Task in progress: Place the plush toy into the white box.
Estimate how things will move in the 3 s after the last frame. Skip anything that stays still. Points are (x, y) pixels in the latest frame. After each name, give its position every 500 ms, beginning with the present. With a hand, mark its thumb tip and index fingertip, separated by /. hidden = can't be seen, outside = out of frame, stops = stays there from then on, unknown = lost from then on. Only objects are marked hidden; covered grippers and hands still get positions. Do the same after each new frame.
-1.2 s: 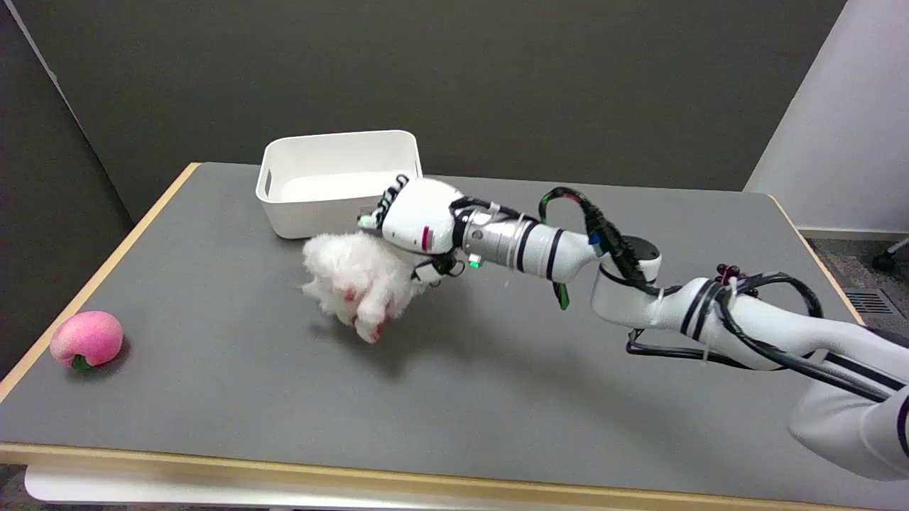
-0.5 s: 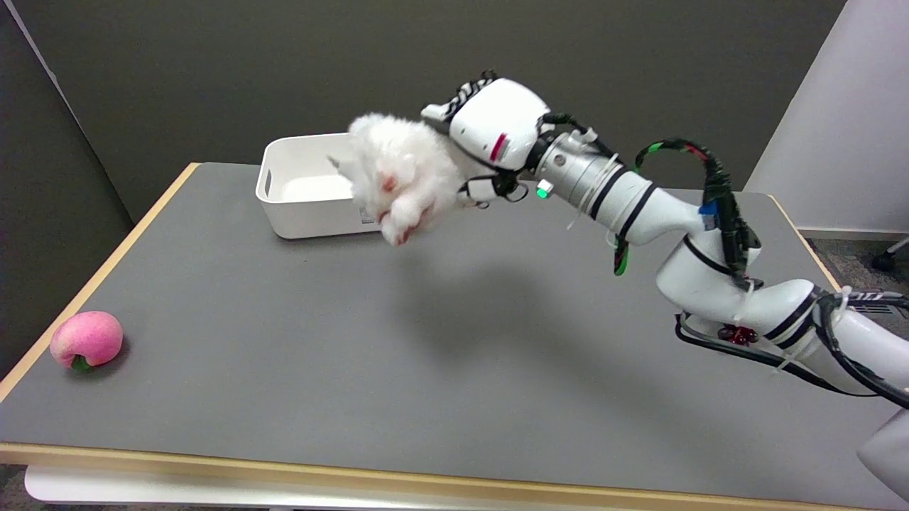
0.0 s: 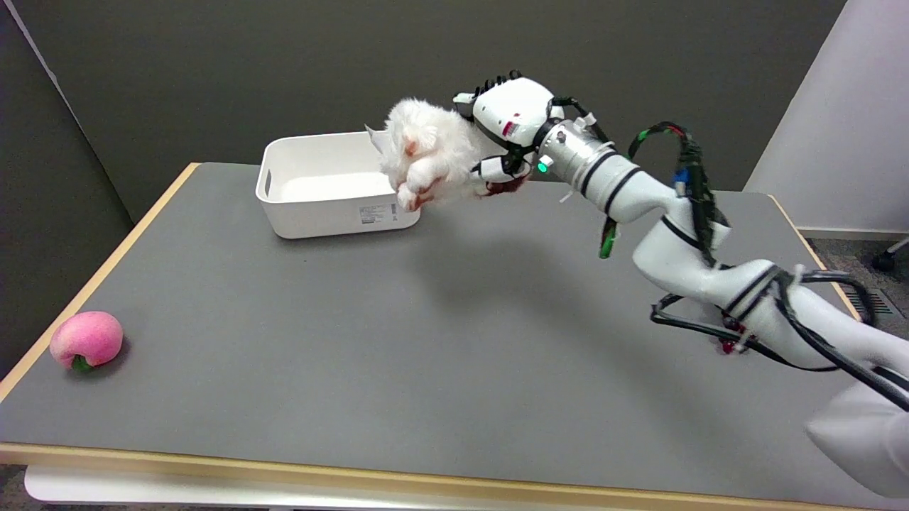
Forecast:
white and brown plush toy: (438, 155) (399, 176) (359, 180) (347, 153) (357, 144) (355, 154) (354, 169)
white five-fingered robot hand: (474, 172)/(453, 104) (420, 189)/(412, 138) (366, 190)/(362, 139) (352, 159)/(349, 110) (363, 150)/(359, 103) (362, 147)/(358, 71) (361, 126)/(359, 35)

